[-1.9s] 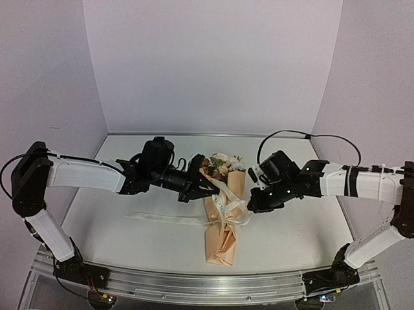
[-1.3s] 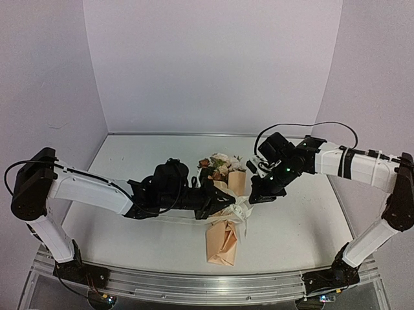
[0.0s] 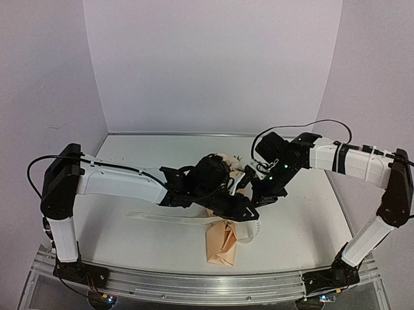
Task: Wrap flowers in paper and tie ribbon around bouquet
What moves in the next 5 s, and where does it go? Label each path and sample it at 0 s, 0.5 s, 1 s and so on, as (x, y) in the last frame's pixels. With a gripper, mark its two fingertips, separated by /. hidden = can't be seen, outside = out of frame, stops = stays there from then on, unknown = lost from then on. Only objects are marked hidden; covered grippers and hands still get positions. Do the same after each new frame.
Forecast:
left gripper: (259, 215)/(257, 218) (246, 233)/(244, 236) (236, 222)/(234, 225) (225, 195)/(228, 206) (229, 200)/(231, 212) (228, 195)/(230, 208) (228, 196)/(229, 204) (228, 197)/(228, 201) (226, 196)/(225, 199) (223, 194)/(221, 197) (220, 195)/(219, 197)
right gripper: (251, 205)/(253, 207) (247, 204)/(249, 207) (244, 205)/(246, 208) (238, 210)/(240, 213) (235, 208)/(237, 211) (232, 208)/(234, 210) (232, 209)/(234, 212) (232, 211)/(234, 213) (230, 218)/(232, 220) (226, 229)/(229, 232) (223, 227)/(226, 230)

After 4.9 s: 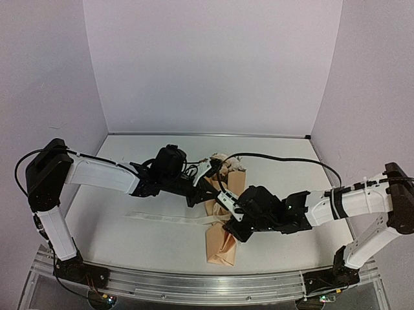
paper-wrapped flower bouquet: (222, 206) (222, 205) (225, 205) (226, 206) (227, 207) (229, 207) (230, 207) (230, 204) (225, 201) stops
left gripper: (221, 194)/(219, 196) (219, 198)/(218, 200) (214, 196)/(213, 199) (214, 197)/(213, 199) (214, 197)/(212, 200) stops
right gripper: (223, 227)/(225, 229) (227, 229)/(230, 232) (235, 227)/(237, 230) (236, 228)/(238, 231) (241, 232)/(243, 235) (247, 237)/(249, 240) (252, 241)/(254, 243) (252, 238)/(254, 241) (244, 233)/(246, 236) (241, 235)/(243, 238) (239, 237)/(241, 239)

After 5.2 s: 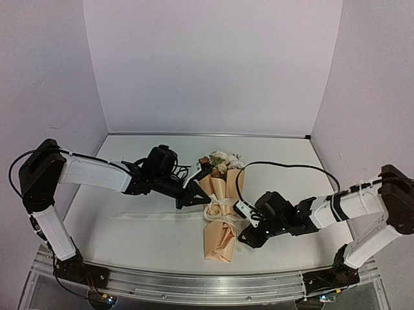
cream printed ribbon: (198, 214) (200, 214) (202, 213) (201, 213) (200, 214) (200, 214) (200, 215) (208, 219) (209, 222) stops
left gripper: (212, 200)/(210, 203) (209, 200)/(207, 203) (206, 200)/(204, 203) (207, 199)/(206, 202) (209, 198)/(207, 201) (209, 198)/(208, 201) (209, 198)/(208, 201) (210, 206)/(209, 209) (218, 219)/(217, 223) (222, 222)/(222, 232) (218, 217)/(220, 231)
right gripper: (237, 238)/(239, 240) (254, 234)/(256, 237) (270, 231)/(272, 233) (256, 233)/(258, 236) (240, 236)/(242, 238) (235, 232)/(239, 236) (234, 226)/(239, 232) (239, 224)/(241, 226) (236, 222)/(238, 225) stops

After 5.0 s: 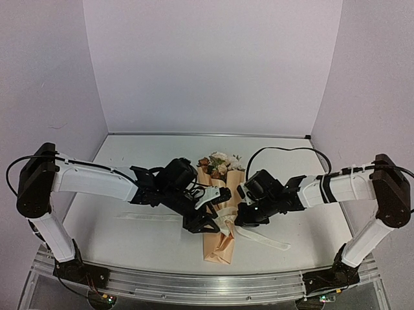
cream printed ribbon: (210, 224) (210, 225) (209, 225) (208, 225) (207, 225) (207, 225) (206, 225) (203, 226) (200, 226) stops
left gripper: (217, 216)/(219, 231) (211, 213)/(213, 228) (216, 212)/(216, 223) (220, 212)/(219, 218) (224, 212)/(222, 215) (224, 213)/(223, 216) (223, 214)/(221, 216) (224, 214)/(222, 217) (225, 214)/(223, 218) (224, 215)/(222, 218) (220, 210)/(219, 213)
right gripper: (235, 222)/(236, 224) (233, 221)/(234, 223) (232, 220)/(233, 223) (231, 219)/(233, 222) (231, 219)/(232, 221) (230, 218)/(232, 220) (230, 217)/(231, 220) (229, 211)/(229, 217) (228, 206)/(227, 215) (225, 206)/(224, 212) (224, 206)/(222, 212)

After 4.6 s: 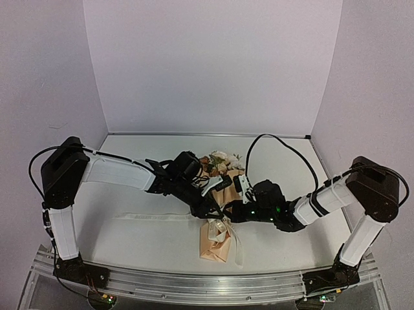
left gripper: (224, 215)/(222, 218) (220, 209)/(218, 212) (216, 203)/(214, 206) (221, 205)/(218, 209) (223, 209)/(220, 212) (219, 207)/(216, 211) (217, 205)/(214, 209) (219, 204)/(216, 208) (221, 203)/(218, 207) (223, 203)/(219, 207) (223, 204)/(221, 207)
right gripper: (224, 206)/(223, 212) (224, 206)/(222, 212) (223, 206)/(221, 211) (223, 206)/(221, 211) (226, 205)/(224, 213) (223, 206)/(221, 212) (223, 207)/(221, 212) (227, 213)/(226, 217) (231, 219)/(232, 223) (231, 222)/(232, 226) (224, 219)/(224, 223)

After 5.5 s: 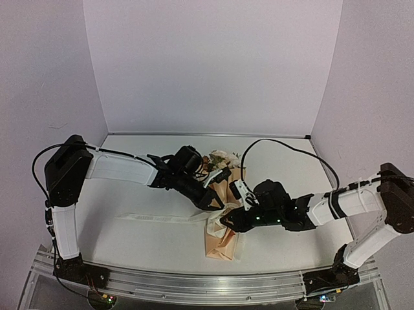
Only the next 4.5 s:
cream printed ribbon: (201, 221) (203, 222) (207, 222) (211, 223) (211, 222) (208, 222) (204, 221) stops
left gripper: (224, 206)/(223, 209) (224, 206)/(222, 209) (221, 202)/(218, 205) (211, 203)/(210, 206) (203, 204)/(201, 207) (195, 203)/(193, 206) (187, 200)/(186, 203) (187, 198)/(186, 201) (190, 197)/(188, 200) (192, 196)/(191, 199)
right gripper: (220, 219)/(221, 222) (223, 224)/(225, 226) (234, 222)/(236, 225) (248, 220)/(249, 222) (252, 218)/(254, 221) (252, 213)/(255, 219) (248, 216)/(251, 219) (246, 218)/(248, 221) (244, 220)/(246, 223) (242, 221)/(244, 225)

